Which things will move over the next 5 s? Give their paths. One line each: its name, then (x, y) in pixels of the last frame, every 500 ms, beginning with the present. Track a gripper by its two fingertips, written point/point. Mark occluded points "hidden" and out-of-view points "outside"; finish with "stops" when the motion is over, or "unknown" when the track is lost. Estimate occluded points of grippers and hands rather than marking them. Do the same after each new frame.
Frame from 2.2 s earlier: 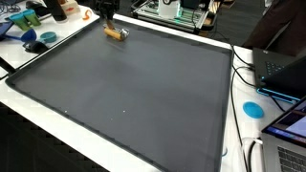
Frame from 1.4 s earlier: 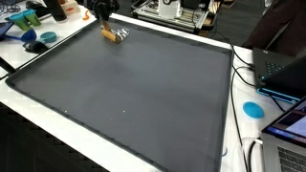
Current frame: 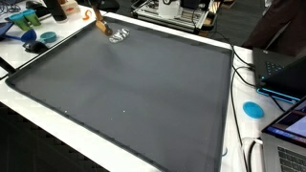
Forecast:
wooden mallet: (102, 23) (112, 13) (114, 4) (106, 0) (98, 1) (95, 2) (93, 3) (93, 3) (93, 4) (95, 5) (98, 5)

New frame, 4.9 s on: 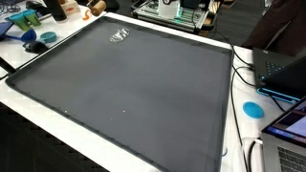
wooden mallet: (96, 5) (103, 5) (109, 6) (117, 9) (122, 12) (126, 16) (130, 17) (134, 18) (136, 20) (137, 22) (139, 24)
black robot gripper: outside outside outside outside outside (119, 5)/(125, 3) (125, 7)/(131, 6) (129, 8)/(135, 7) (131, 10)/(138, 9) (133, 11)/(139, 11) (134, 13)/(140, 13)

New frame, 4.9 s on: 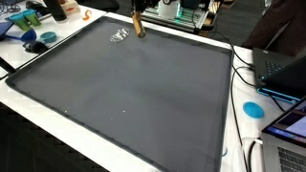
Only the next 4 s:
wooden mallet: (139, 24) (137, 25) (135, 24) (131, 22) (127, 20) (123, 17) (119, 13) (113, 8) (108, 3)
black robot gripper: (134, 13)/(141, 13) (132, 13)/(139, 12) (130, 11)/(136, 10) (126, 8)/(133, 8) (121, 5)/(128, 4) (117, 2)/(124, 1) outside outside outside

